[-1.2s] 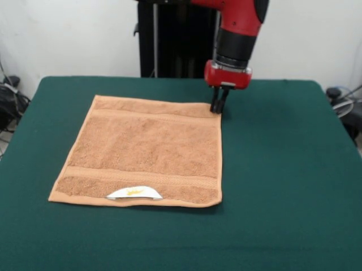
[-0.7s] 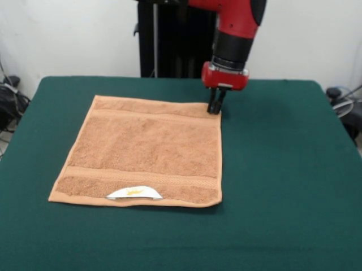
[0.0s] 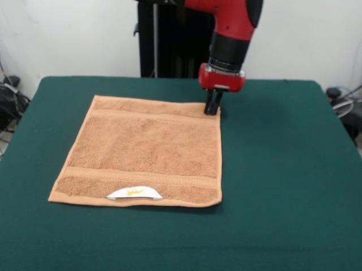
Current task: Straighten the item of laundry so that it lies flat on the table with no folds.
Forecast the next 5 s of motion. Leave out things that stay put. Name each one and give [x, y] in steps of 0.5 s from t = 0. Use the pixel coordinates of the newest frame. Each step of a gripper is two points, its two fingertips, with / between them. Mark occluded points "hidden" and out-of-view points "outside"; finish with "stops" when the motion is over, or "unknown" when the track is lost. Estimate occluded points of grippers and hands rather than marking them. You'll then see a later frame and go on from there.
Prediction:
peach towel: [145, 152] [145, 152] [145, 151] [146, 150] [148, 148] [152, 146] stops
gripper: [212, 114]/[212, 114] [212, 114]/[212, 114] [212, 114]/[212, 114] [211, 112]/[211, 112] [210, 108]/[210, 108] [209, 103]/[209, 103] [209, 100]/[209, 100] [223, 104]/[223, 104] [232, 101]/[232, 101] [231, 102]/[231, 102] [234, 101]/[234, 101]

